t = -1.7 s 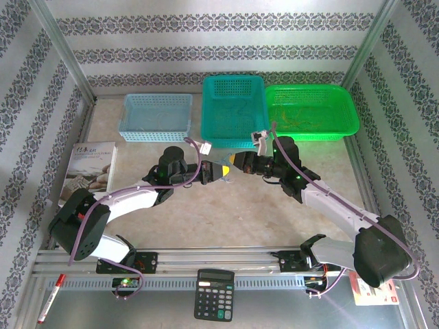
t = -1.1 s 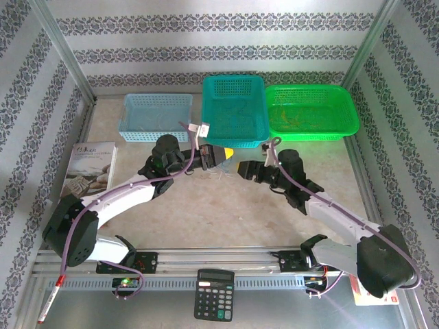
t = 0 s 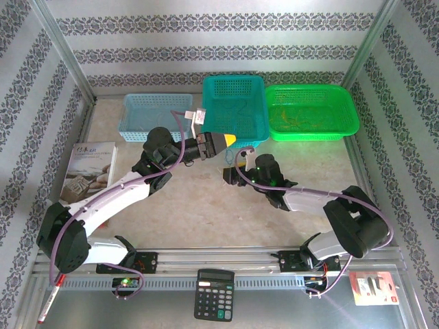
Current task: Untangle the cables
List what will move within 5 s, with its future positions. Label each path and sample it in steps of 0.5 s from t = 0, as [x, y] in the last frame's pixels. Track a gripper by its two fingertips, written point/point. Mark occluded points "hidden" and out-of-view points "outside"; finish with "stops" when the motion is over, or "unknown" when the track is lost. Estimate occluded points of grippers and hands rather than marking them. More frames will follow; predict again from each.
blue cable: [230, 155] [232, 146] [235, 138] [238, 134] [239, 128] [239, 119] [239, 110] [243, 95] [237, 66] [205, 52] [227, 64]
white cable: [226, 176] [227, 177] [231, 180] [232, 186] hidden hidden hidden hidden hidden hidden [263, 180]
robot's left gripper: [235, 138]/[235, 138] [235, 122]/[235, 122] [232, 93]/[232, 93] [242, 72]/[242, 72] [246, 58]/[246, 58] [246, 47]/[246, 47] [247, 46]/[247, 46] [244, 39]/[244, 39] [237, 9]/[237, 9] outside [229, 26]/[229, 26]
robot's right gripper: [223, 169]/[234, 166] [229, 168]/[229, 168] [236, 181]/[236, 181] [238, 184]/[241, 184] [241, 188]/[244, 187] [239, 187]/[248, 186] [238, 181]/[249, 178] [236, 168]/[237, 168] [254, 180]/[254, 180] [261, 179]/[261, 179] [262, 177]/[262, 177]

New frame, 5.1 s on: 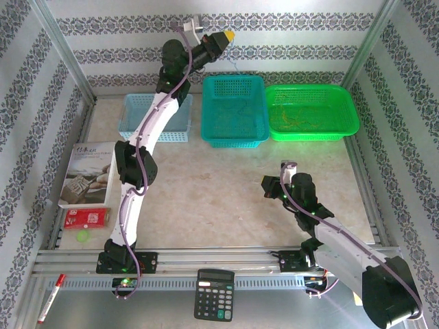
blue cable: [234, 66] [230, 109] [232, 119] [235, 119] stops
white cable: [263, 180] [265, 177] [264, 164] [262, 148] [257, 135] [240, 136] [235, 141] [233, 143] [233, 143] [234, 145] [232, 158]
robot's left gripper: [231, 34]/[231, 34] [240, 81]/[240, 81] [230, 95]/[244, 93] [219, 98]/[233, 96] [213, 140]/[219, 133] [213, 127]/[220, 125] [217, 142]/[223, 141] [223, 148]/[227, 147] [225, 152]/[228, 152] [219, 145]/[219, 145] [200, 113]/[200, 113]
robot's right gripper: [262, 177]/[263, 177] [262, 177]/[262, 177] [262, 171]/[262, 171] [261, 162]/[261, 162] [252, 139]/[253, 139] [237, 142]/[237, 142] [232, 147]/[232, 147] [230, 148]/[230, 148] [230, 148]/[230, 148] [234, 152]/[234, 152] [242, 159]/[244, 159]

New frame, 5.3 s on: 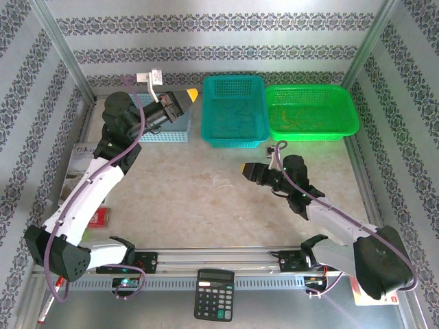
white cable: [222, 180] [224, 175] [225, 174] [226, 173] [224, 166] [222, 157] [218, 151] [189, 117] [162, 107] [161, 112] [159, 118]
robot's left gripper: [196, 91]/[196, 91] [198, 125]/[201, 124] [184, 132]/[199, 131] [171, 130]/[189, 128] [194, 146]/[207, 147] [201, 159]/[213, 162] [190, 149]/[208, 153] [147, 135]/[170, 132] [139, 139]/[160, 133] stops
robot's right gripper: [241, 166]/[247, 167] [236, 170]/[245, 171] [226, 167]/[238, 168] [231, 166]/[231, 166] [228, 152]/[229, 152] [227, 153]/[227, 153] [222, 142]/[222, 142] [193, 106]/[193, 106] [163, 95]/[166, 95] [159, 107]/[170, 108] [178, 111]/[190, 109]

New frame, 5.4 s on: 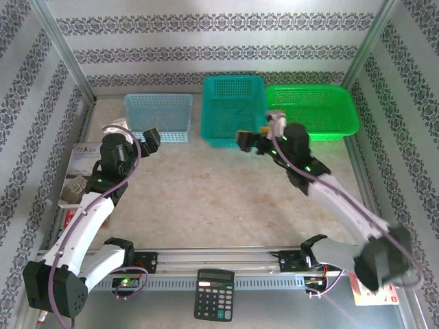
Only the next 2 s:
robot's left gripper: [128, 136]/[153, 131] [128, 150]/[153, 149] [125, 157]/[149, 155] [131, 151]/[155, 152] [132, 151]/[155, 152]
robot's right gripper: [238, 133]/[258, 130] [294, 152]/[319, 158] [290, 155]/[314, 158] [287, 147]/[311, 148] [287, 147]/[310, 148]

